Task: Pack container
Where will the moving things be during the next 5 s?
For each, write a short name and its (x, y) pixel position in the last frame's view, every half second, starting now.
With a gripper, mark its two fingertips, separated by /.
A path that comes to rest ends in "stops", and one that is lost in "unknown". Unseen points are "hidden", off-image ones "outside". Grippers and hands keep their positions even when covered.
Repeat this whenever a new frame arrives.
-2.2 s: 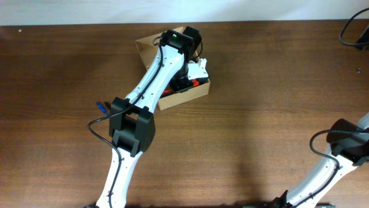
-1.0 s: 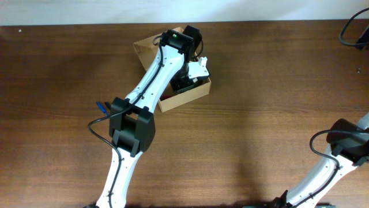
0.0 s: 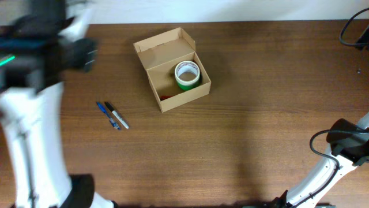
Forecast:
blue pen: (108, 116) (107, 116) (106, 117) (106, 117) (105, 118) (94, 85) (98, 55) (137, 67) (176, 78) (188, 84) (190, 88)
robot's left gripper: (49, 48)/(83, 55) (78, 101)/(90, 96) (99, 124)/(110, 117) (101, 123)/(110, 117) (106, 121)/(107, 120) (97, 97)/(97, 96) (101, 39)/(102, 39) (167, 71)/(168, 71) (175, 78)/(175, 78) (186, 85)/(187, 85) (188, 90)/(188, 90)

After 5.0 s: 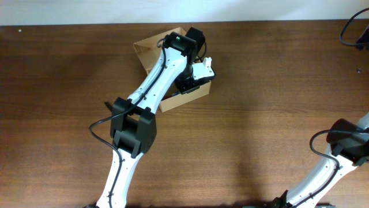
grey marker with black cap: (116, 115) (116, 115) (116, 115) (116, 115) (116, 115) (116, 115) (116, 115) (117, 115) (118, 114) (114, 90) (124, 81)
robot's left gripper: (188, 90)/(188, 90) (181, 90)/(185, 96) (156, 54)/(170, 67) (80, 89)/(95, 85) (121, 116)/(134, 110) (111, 116)/(125, 107) (107, 113)/(120, 102) (112, 119)/(122, 111) (118, 114)/(118, 114) (114, 88)/(115, 88) (129, 77)/(130, 78)

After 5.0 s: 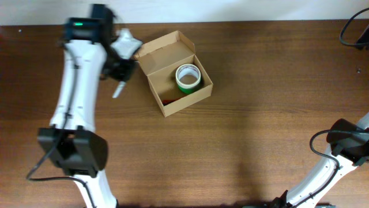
grey marker with black cap: (124, 81) hidden hidden (183, 91) (184, 92) (184, 98) stops
robot's left gripper: (129, 77)/(130, 78) (182, 78)/(183, 78) (185, 84)/(185, 85) (185, 89)/(186, 89) (187, 89)/(187, 90) (182, 87)/(191, 100) (185, 76)/(189, 81) (170, 51)/(172, 52) (91, 46)/(91, 46) (119, 72)/(119, 72) (134, 68)/(134, 68)
robot's right gripper: (356, 43)/outside (356, 43)/outside (356, 43)/outside (356, 43)/outside (356, 43)/outside (356, 43)/outside (356, 43)/outside (355, 43)/outside (343, 43)/(347, 46) (259, 68)/(259, 68) (238, 85)/(238, 85)

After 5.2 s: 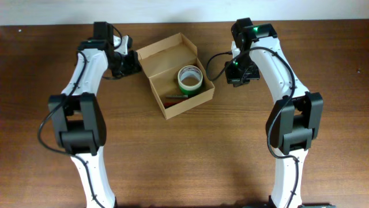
cardboard box with hinged lid: (175, 76) (175, 75) (172, 73) (171, 72) (171, 72) (171, 72) (171, 72) (171, 72) (172, 68) (171, 61) (170, 56)
green tape roll: (190, 80) (190, 80) (184, 83) (183, 83) (183, 83) (183, 83) (183, 83) (183, 83) (184, 83) (183, 79) (181, 74)
red-orange utility knife: (180, 101) (177, 100) (167, 98) (167, 98) (167, 98) (167, 98) (167, 98) (167, 98) (167, 97) (167, 94) (167, 90)
grey marker with black cap: (183, 96) (181, 96) (173, 96) (171, 96) (171, 96) (171, 96) (171, 96) (171, 96) (171, 95) (171, 91) (170, 87)
robot's left gripper: (141, 69)/(141, 69) (146, 70)/(146, 70) (147, 68)/(147, 68) (136, 65)/(136, 65) (139, 57)/(139, 57) (140, 57)/(140, 57) (147, 57)/(147, 57) (160, 58)/(160, 58) (162, 53)/(162, 53) (155, 46)/(155, 46) (151, 39)/(151, 39)
robot's right gripper: (235, 85)/(235, 85) (223, 88)/(223, 88) (200, 97)/(200, 97) (217, 79)/(217, 79) (204, 65)/(204, 65) (214, 62)/(214, 62) (207, 68)/(207, 68) (195, 64)/(195, 64) (192, 59)/(192, 59) (189, 48)/(189, 48) (192, 45)/(192, 45)

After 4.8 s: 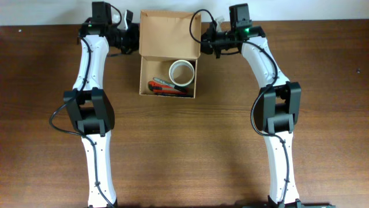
cardboard box with hinged lid: (170, 54) (170, 58) (170, 64) (170, 69) (171, 74) (172, 77) (172, 77) (172, 77) (172, 77) (172, 77) (176, 78)
robot's left gripper: (152, 39)/(152, 39) (150, 40)/(150, 40) (151, 33)/(151, 33) (151, 39)/(151, 39) (153, 43)/(153, 43) (149, 56)/(149, 56) (150, 63)/(150, 63) (148, 71)/(148, 71) (149, 67)/(149, 67) (135, 58)/(135, 58) (128, 68)/(128, 68)
robot's right gripper: (190, 45)/(190, 45) (193, 46)/(193, 46) (193, 41)/(193, 41) (192, 50)/(192, 50) (185, 64)/(185, 64) (198, 75)/(198, 75) (196, 80)/(196, 80) (199, 79)/(199, 79) (199, 77)/(199, 77) (206, 63)/(206, 63) (225, 52)/(225, 52)

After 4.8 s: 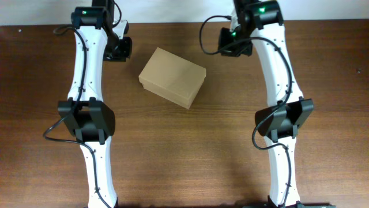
cardboard box with hinged lid: (172, 77) (183, 78) (193, 79) (198, 79) (196, 79) (193, 78) stops
robot's left gripper: (126, 60)/(126, 60) (138, 81)/(138, 81) (166, 90)/(166, 90) (162, 89)/(162, 89) (162, 88)/(162, 88) (161, 88)/(161, 88) (114, 56)/(114, 56) (75, 34)/(75, 34) (30, 17)/(35, 16) outside/(42, 21) outside/(43, 22)
robot's right gripper: (223, 53)/(223, 53) (225, 52)/(225, 52) (227, 54)/(227, 54) (251, 68)/(251, 68) (230, 74)/(230, 74) (222, 63)/(222, 63) (246, 50)/(246, 50) (293, 15)/(293, 15) (340, 14)/(340, 14) (339, 29)/outside (336, 26)/outside

